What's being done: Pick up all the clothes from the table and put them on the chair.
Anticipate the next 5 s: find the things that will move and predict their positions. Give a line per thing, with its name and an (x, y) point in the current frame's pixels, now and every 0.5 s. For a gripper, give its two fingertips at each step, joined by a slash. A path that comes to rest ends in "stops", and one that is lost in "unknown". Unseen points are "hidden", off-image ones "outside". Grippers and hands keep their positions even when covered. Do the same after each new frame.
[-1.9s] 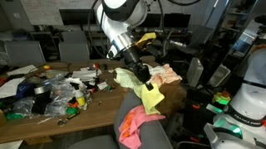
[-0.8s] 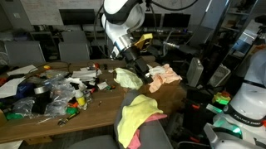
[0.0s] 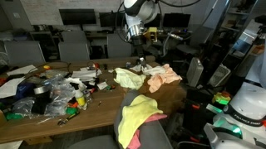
gripper: (146, 67)/(144, 66) (147, 66)/(142, 66) (152, 75)/(143, 76) (160, 80)/(149, 81) (163, 79)/(152, 79) (162, 78)/(151, 79) (162, 79)/(151, 79) (161, 76)/(150, 75) (161, 77)/(150, 76) (161, 81)/(150, 81) (161, 82)/(151, 82)

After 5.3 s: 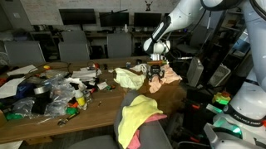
peach printed shirt: (164, 78) (165, 78) (164, 76) (163, 74) (162, 71) (163, 68) (163, 61) (164, 58) (167, 62) (170, 69) (173, 76)
gripper: (160, 83)/(152, 83) (157, 83)/(155, 83) (155, 79)/(154, 79) (154, 70)/(153, 70) (155, 64)/(154, 64) (158, 59)/(157, 59) (160, 47)/(159, 47) (165, 37)/(164, 37) (171, 41)/(170, 41) (178, 51)/(177, 50) (184, 54)/(183, 54)

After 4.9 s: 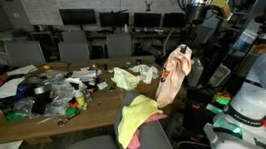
peach printed shirt: (173, 75) (173, 80) (171, 86) (164, 94) (159, 96) (155, 98) (148, 101) (146, 102) (144, 103) (141, 106) (140, 108)
gripper: (183, 54)/(182, 54) (186, 56)/(185, 56) (180, 68)/(180, 68) (167, 79)/(167, 80) (159, 80)/(159, 81) (151, 87)/(152, 87) (143, 89)/(143, 89) (141, 89)/(140, 89) (138, 89)/(138, 89) (138, 85)/(134, 86) (141, 66)/(133, 65)

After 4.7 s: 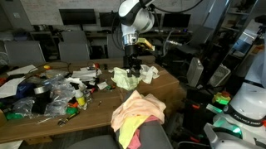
gripper: (138, 77)/(131, 78) (144, 59)/(136, 56) (148, 56)/(138, 55) (153, 66)/(142, 65) (157, 73)/(147, 73) (158, 74)/(148, 74) (157, 73)/(147, 73) (158, 74)/(148, 73) (159, 72)/(149, 71) (156, 69)/(147, 68) (156, 71)/(147, 69)

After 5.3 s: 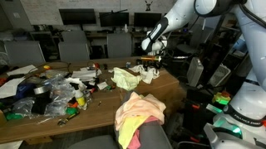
white towel: (146, 73) (146, 74) (146, 72) (149, 71) (154, 69) (163, 68) (171, 70) (174, 74) (177, 77) (182, 79) (184, 83)
gripper: (157, 73)/(148, 72) (154, 74)/(150, 74) (149, 72)/(148, 72) (153, 61)/(152, 61) (160, 56)/(159, 55) (168, 53)/(167, 53) (175, 54)/(175, 54) (178, 58)/(177, 58) (180, 61)/(181, 61) (187, 60)/(187, 60) (190, 63)/(190, 64)

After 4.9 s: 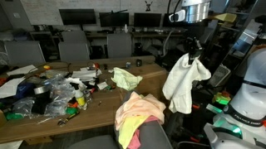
white towel: (184, 82) (187, 87) (185, 90) (180, 91) (175, 93) (170, 95) (165, 98) (161, 101) (158, 103) (156, 105) (153, 107)
gripper: (189, 62)/(190, 63) (192, 66)/(193, 67) (189, 68)/(190, 69) (184, 70)/(185, 70) (178, 71)/(180, 72) (173, 75)/(174, 75) (162, 80)/(162, 80) (156, 82)/(156, 82) (155, 85)/(155, 85) (152, 88)/(152, 89) (145, 91)/(145, 91)

